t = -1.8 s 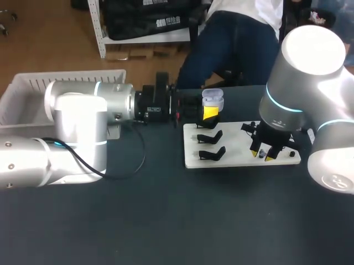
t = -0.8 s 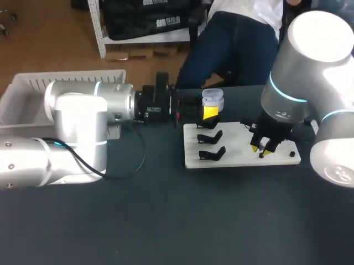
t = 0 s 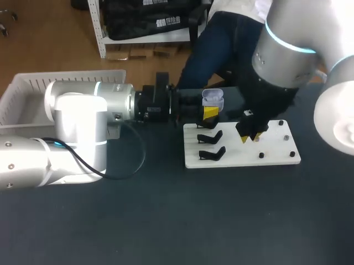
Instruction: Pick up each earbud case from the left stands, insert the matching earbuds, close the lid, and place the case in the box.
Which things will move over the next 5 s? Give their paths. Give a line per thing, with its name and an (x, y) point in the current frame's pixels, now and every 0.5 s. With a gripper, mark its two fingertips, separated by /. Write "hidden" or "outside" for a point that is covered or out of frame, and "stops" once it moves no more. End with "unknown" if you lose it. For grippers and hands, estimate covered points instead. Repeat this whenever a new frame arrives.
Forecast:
small gray earbud: hidden hidden hidden (218, 96) (212, 95) (212, 97) (211, 97) (211, 98) (211, 98) stops
robot's right gripper: (245, 139)/(251, 137) (244, 137)/(250, 135) (231, 117)/(237, 114) (215, 95)/(220, 92) (208, 94)/(213, 91) (209, 97)/(213, 93) (208, 97)/(213, 94) (207, 98)/(212, 95) stops

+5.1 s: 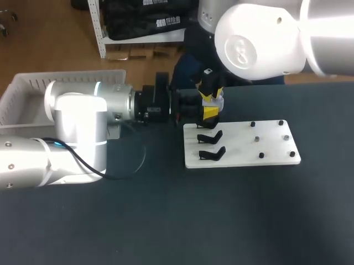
robot's right gripper: (209, 99)/(214, 97) (209, 102)/(214, 99) (208, 101)/(212, 98) (206, 102)/(213, 97) (204, 100)/(214, 93) (204, 93)/(213, 87) (212, 103)/(216, 100) (218, 103)/(218, 103) (217, 101)/(217, 101) (216, 93)/(217, 93) (213, 83)/(227, 77)

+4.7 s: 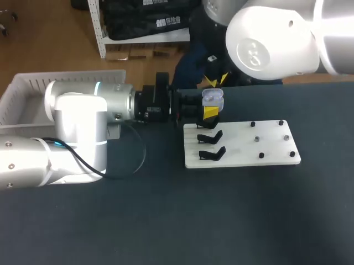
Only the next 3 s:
lavender earbud case: (213, 101) (213, 102) (213, 102) (197, 101) (157, 98) (116, 94) (92, 92)
robot's left gripper: (217, 103)/(217, 109) (217, 103)/(217, 109) (217, 103)/(217, 109) (217, 104)/(217, 109) (169, 77)/(170, 83) (105, 80)/(108, 85) (95, 97)/(100, 102)
robot's right gripper: (215, 83)/(218, 81) (212, 87)/(226, 81) (211, 91)/(225, 86) (217, 91)/(239, 85) (243, 103)/(279, 97) (244, 127)/(280, 120) (244, 132)/(279, 125)

